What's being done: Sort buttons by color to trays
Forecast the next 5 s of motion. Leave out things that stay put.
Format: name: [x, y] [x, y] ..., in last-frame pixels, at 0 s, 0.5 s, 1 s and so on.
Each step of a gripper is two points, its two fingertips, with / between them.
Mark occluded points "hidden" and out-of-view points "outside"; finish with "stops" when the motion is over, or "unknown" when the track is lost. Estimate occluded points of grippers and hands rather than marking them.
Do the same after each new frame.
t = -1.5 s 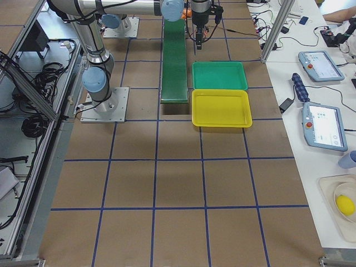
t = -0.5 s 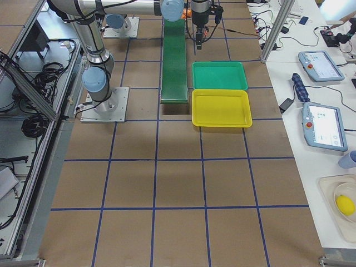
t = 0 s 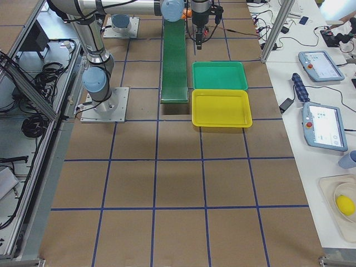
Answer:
plain orange cylinder: [185, 14] hidden hidden hidden hidden hidden hidden hidden hidden [172, 24] [174, 26]
robot's left gripper: outside/[182, 2] [183, 5]/[179, 10] [184, 7]/[179, 12] [182, 12]/[176, 16] [181, 15]/[176, 19] [181, 17]/[176, 20] [180, 13]/[177, 16] [177, 10]/[173, 12] [174, 17]/[169, 18] [172, 24]/[166, 25] [173, 23]/[163, 26]

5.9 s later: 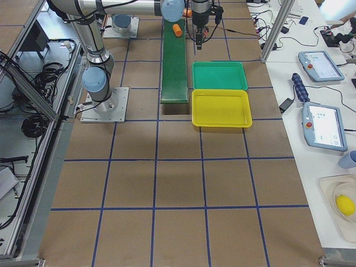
plain orange cylinder: [177, 30] [175, 32] [173, 34] [174, 35] [175, 37] [175, 39] [175, 41] [175, 42] [175, 44] [175, 46] [175, 47]
orange cylinder with white print: [188, 12] [188, 12] [188, 12] [188, 10] [188, 10] [183, 15] [179, 21] [177, 25] [175, 27] [174, 30] [174, 32]
robot's left gripper: [181, 6]/[175, 11] [188, 5]/[183, 11] [187, 9]/[183, 15] [185, 12]/[183, 15] [185, 8]/[182, 12] [183, 10]/[179, 12] [179, 19]/[173, 21] [176, 25]/[169, 27] [180, 17]/[169, 21] [179, 4]/[171, 10] [168, 3]/[164, 9]
robot's right gripper: [201, 37]/[199, 49] [201, 37]/[199, 49] [201, 37]/[199, 49] [201, 38]/[199, 49] [201, 38]/[199, 49] [201, 37]/[199, 49] [201, 37]/[199, 49] [200, 37]/[199, 49] [199, 38]/[197, 49] [196, 39]/[194, 50] [184, 41]/[183, 52]

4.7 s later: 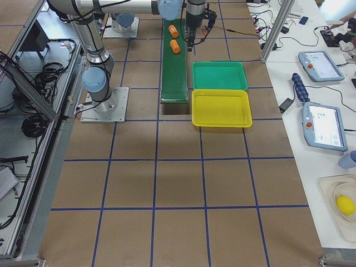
plain orange cylinder: [175, 46] [175, 48] [175, 50] [175, 52] [175, 54] [175, 56] [175, 57] [175, 59] [175, 61] [175, 64] [175, 66]
orange cylinder with white print: [174, 31] [174, 33] [174, 34] [174, 36] [174, 38] [174, 40] [174, 41] [174, 43] hidden hidden hidden
robot's left gripper: [176, 2]/[170, 8] [166, 6]/[162, 11] [166, 9]/[163, 15] [168, 11]/[165, 17] [168, 14]/[166, 18] [173, 11]/[172, 14] [179, 10]/[176, 12] [175, 20]/[170, 22] [172, 24]/[166, 26] [177, 18]/[167, 22] [176, 8]/[170, 13]
robot's right gripper: [192, 40]/[190, 51] [183, 41]/[183, 51] [186, 45]/[190, 54] [186, 47]/[191, 57] [187, 48]/[194, 57] [185, 47]/[193, 56] [180, 49]/[193, 57] [173, 52]/[187, 58] [172, 60]/[187, 62] [171, 64]/[185, 65] [171, 66]/[186, 67]

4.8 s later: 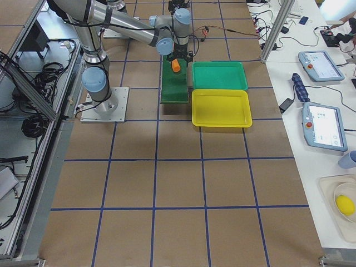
plain orange cylinder: [175, 65] [175, 67] [175, 69] [175, 71] [175, 73] [175, 75] [176, 77] [176, 79] [176, 81] [176, 83] [176, 85]
robot's left gripper: [177, 12]/[170, 16] [176, 3]/[172, 9] outside/[181, 3] [183, 0]/[182, 5] [183, 4]/[182, 8] [184, 5]/[183, 7] [186, 3]/[185, 5] [186, 7]/[184, 9] [179, 18]/[175, 19] [174, 26]/[169, 27] [180, 17]/[170, 21]
robot's right gripper: [171, 65]/[185, 66] [170, 68]/[184, 69] [169, 69]/[183, 70] [168, 71]/[182, 72] [167, 73]/[180, 75] stops

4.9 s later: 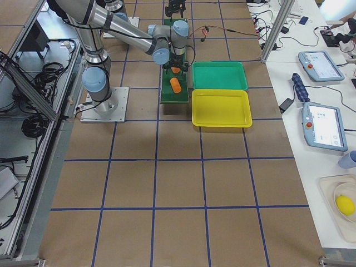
plain orange cylinder: [176, 85] [176, 87] [176, 90] [176, 92] [176, 94] [176, 97] [180, 107] [185, 117] [186, 121] stops
orange cylinder with white print: [175, 68] [175, 70] [175, 71] [175, 73] [174, 74] [174, 76] [175, 78] [176, 79] [176, 82] [176, 84] [176, 86]
robot's left gripper: [179, 19]/[169, 23] [180, 7]/[174, 12] [178, 5]/[174, 9] [173, 7]/[170, 11] [171, 10]/[169, 14] [169, 12]/[168, 15] [169, 13]/[168, 16] [171, 12]/[171, 14] [179, 8]/[178, 10] [183, 13]/[180, 14] [175, 23]/[171, 24]

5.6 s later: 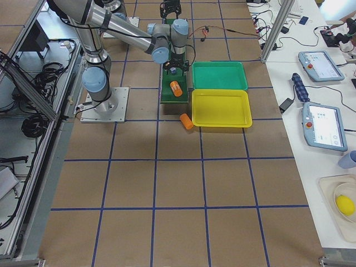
orange cylinder with white print: [176, 89] [176, 91] [176, 93] [177, 99] [177, 106] [178, 114] [175, 118] [170, 121] [167, 123] stops
black push button with blue-grey base: [174, 70] [173, 72] [173, 73] [174, 73] [174, 73] [175, 72] [185, 83] [197, 96] [205, 105] stops
yellow-capped push button: hidden hidden [178, 8] [178, 8] [179, 7] [179, 7] [178, 13] [176, 20] [175, 25] hidden hidden
robot's left gripper: [174, 22]/[165, 24] [177, 6]/[169, 11] [176, 3]/[171, 8] [175, 4]/[171, 8] [174, 7]/[171, 10] [175, 7]/[172, 9] [182, 8]/[178, 9] [180, 17]/[175, 18] [172, 25]/[167, 25] [177, 21]/[167, 23] [186, 14]/[176, 16]
robot's right gripper: [167, 74]/[181, 75] [167, 74]/[181, 75] [166, 74]/[180, 75] [166, 74]/[180, 76] [167, 76]/[175, 77] [169, 73]/[176, 74] [186, 74]/[193, 75] [198, 89]/[207, 90] [189, 86]/[204, 88] [172, 76]/[187, 77] [169, 73]/[182, 73]

